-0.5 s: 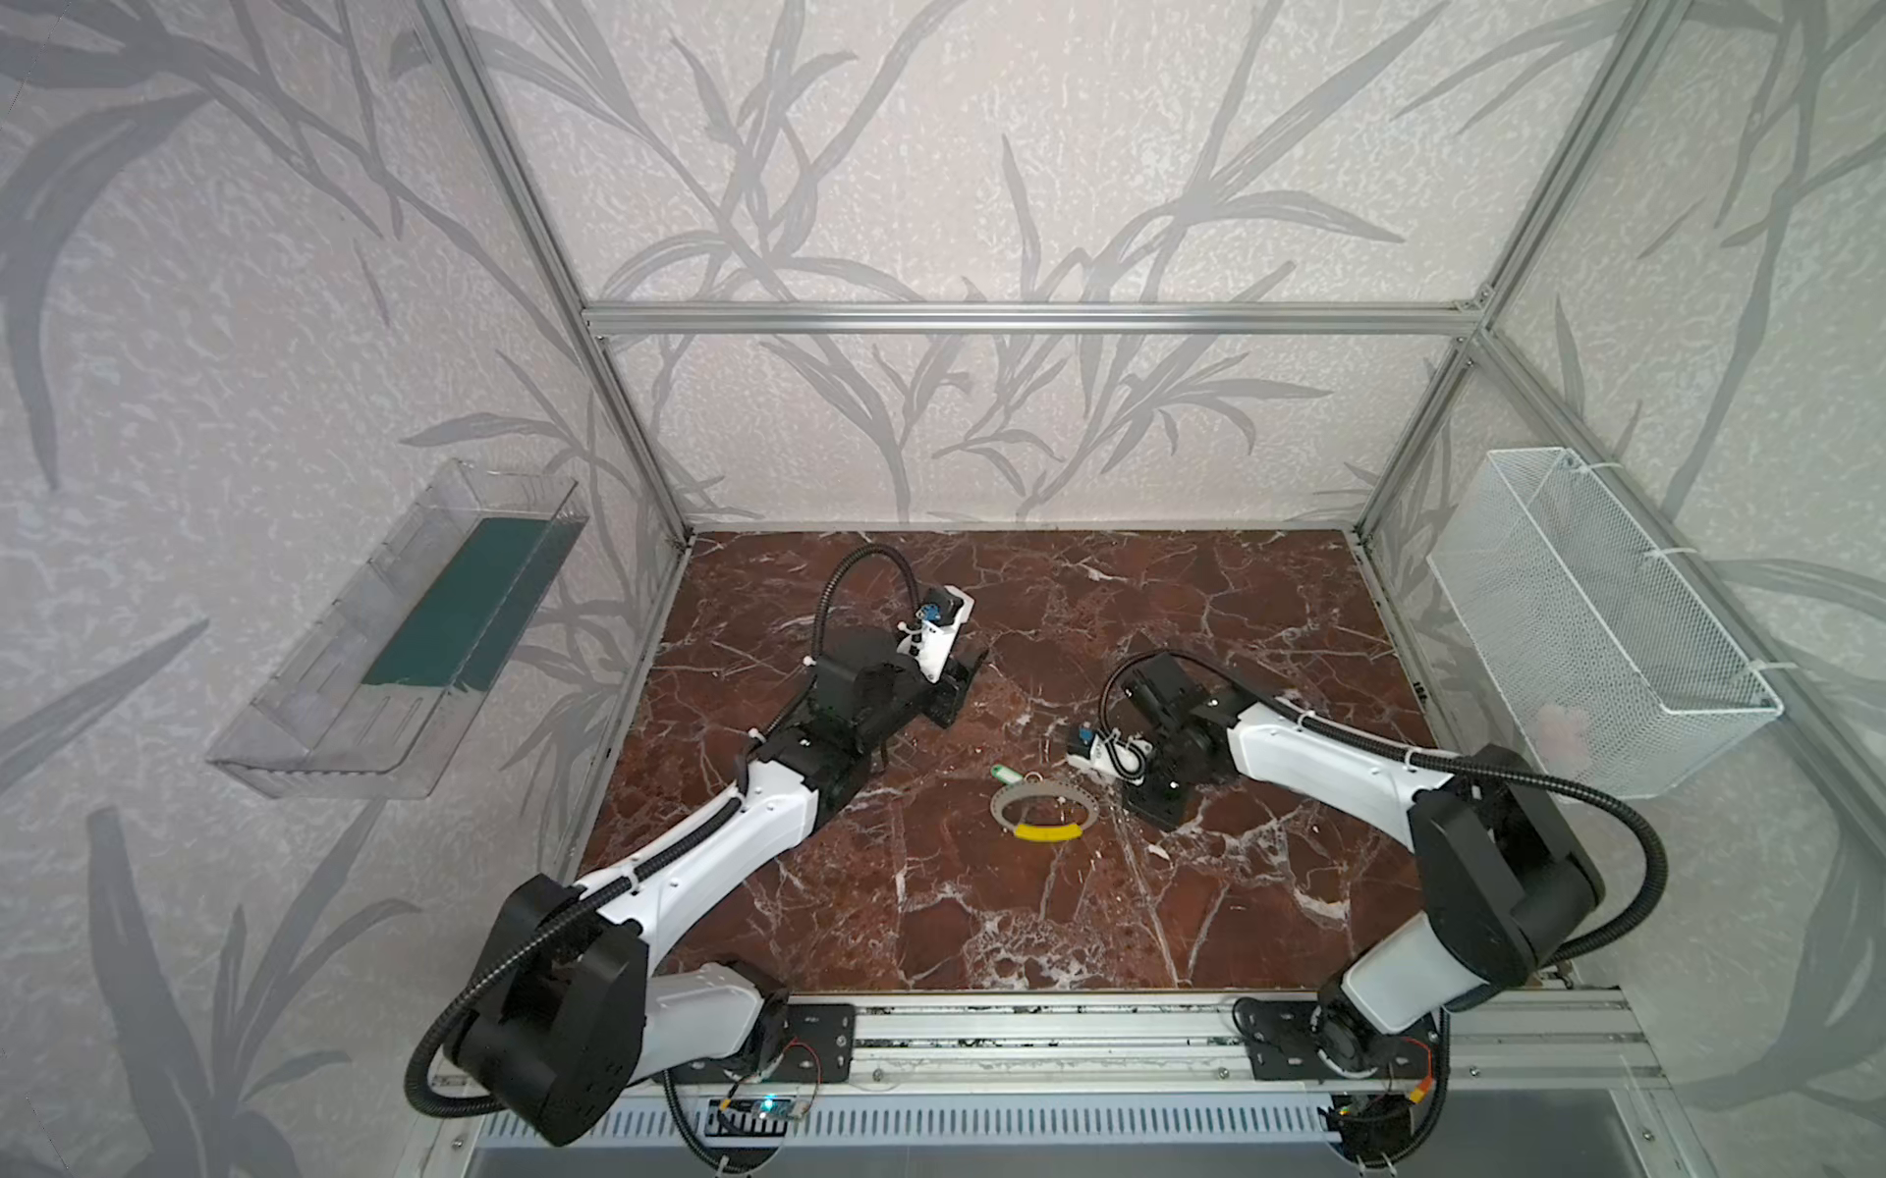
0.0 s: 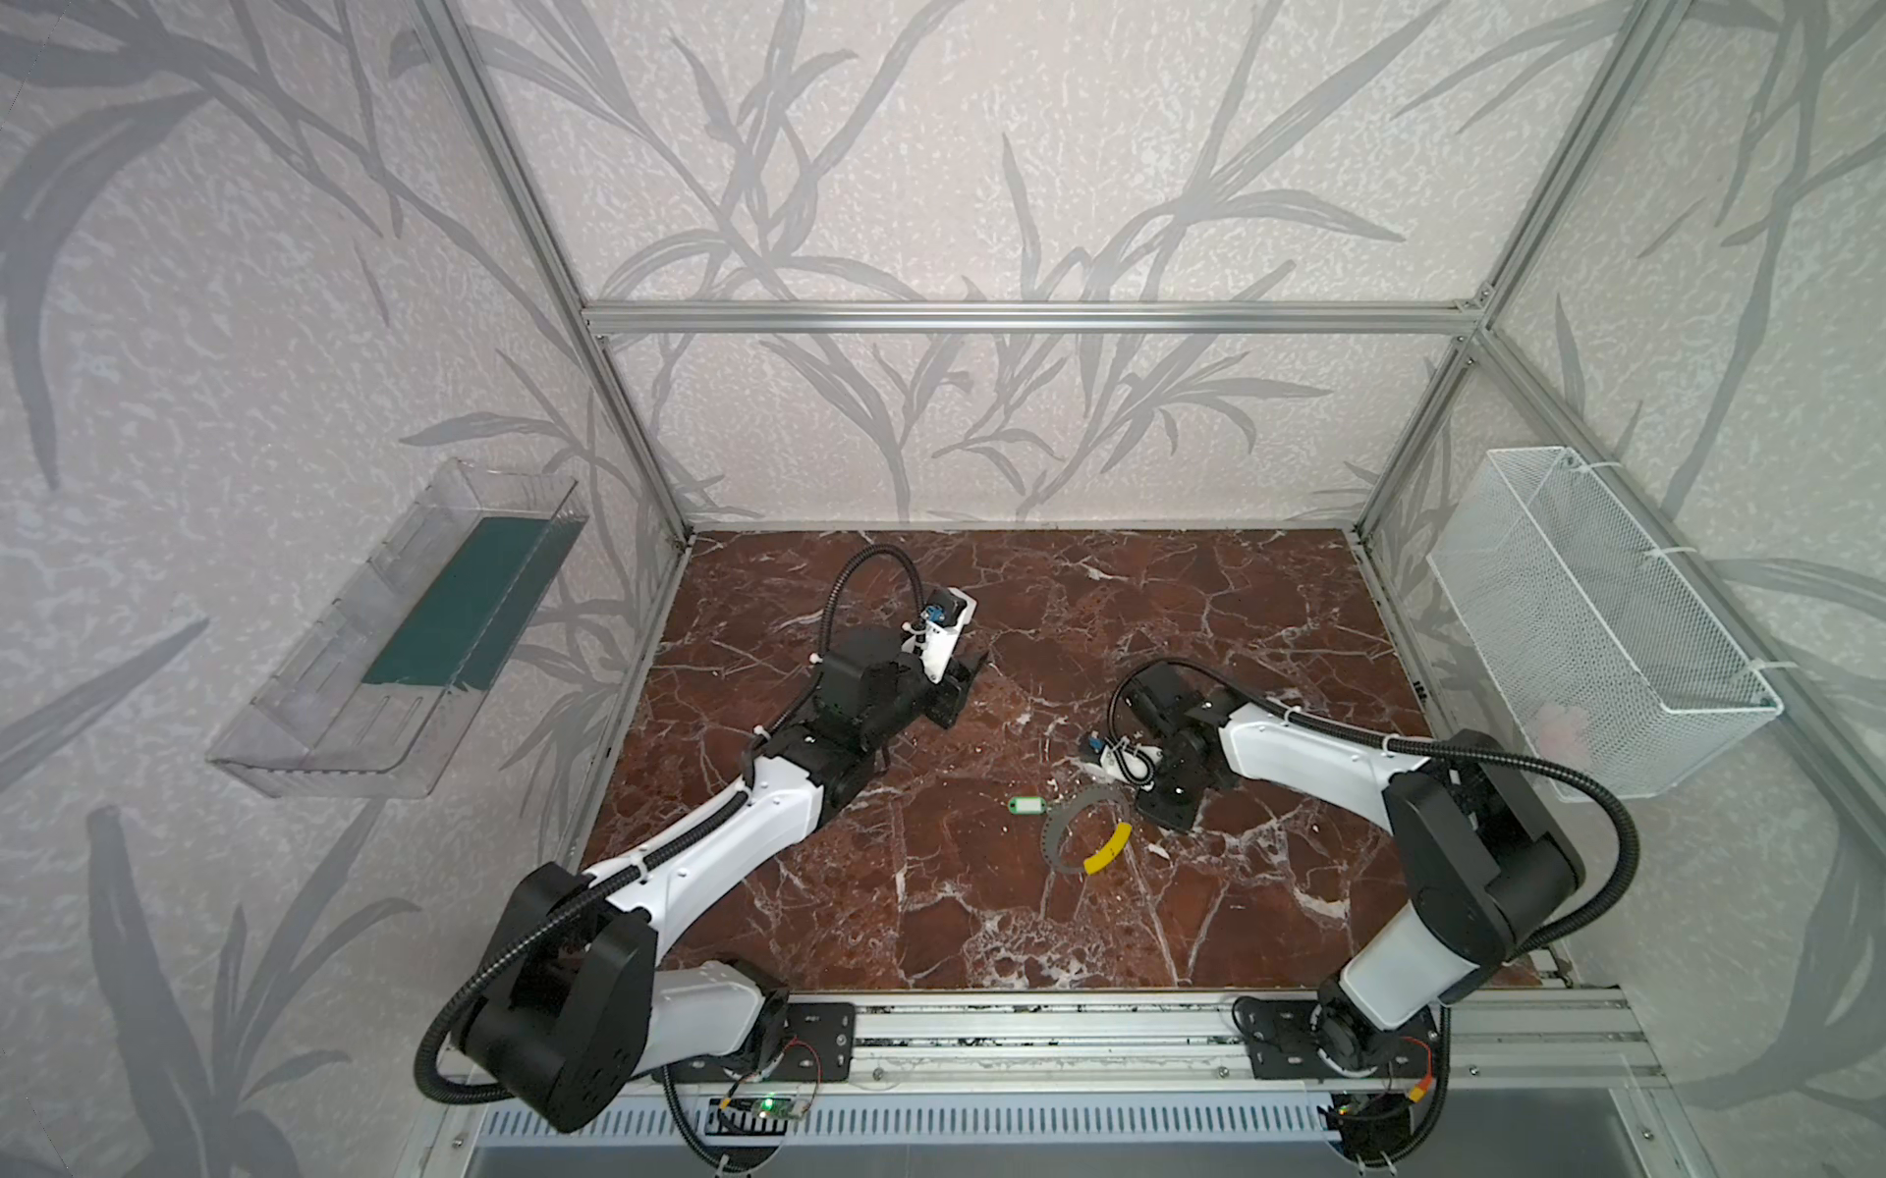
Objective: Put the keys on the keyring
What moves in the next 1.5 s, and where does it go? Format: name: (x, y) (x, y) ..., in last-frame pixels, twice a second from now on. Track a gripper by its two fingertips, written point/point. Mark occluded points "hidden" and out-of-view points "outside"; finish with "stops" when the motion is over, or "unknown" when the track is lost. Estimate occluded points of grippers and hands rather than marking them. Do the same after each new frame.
left gripper: (984, 657)/(970, 651) (886, 728)/(884, 695) (840, 752)/(840, 713) (834, 735)/(832, 697)
right gripper: (1135, 813)/(1140, 804) (1211, 778)/(1202, 738) (1207, 772)/(1200, 727) (1205, 753)/(1196, 709)

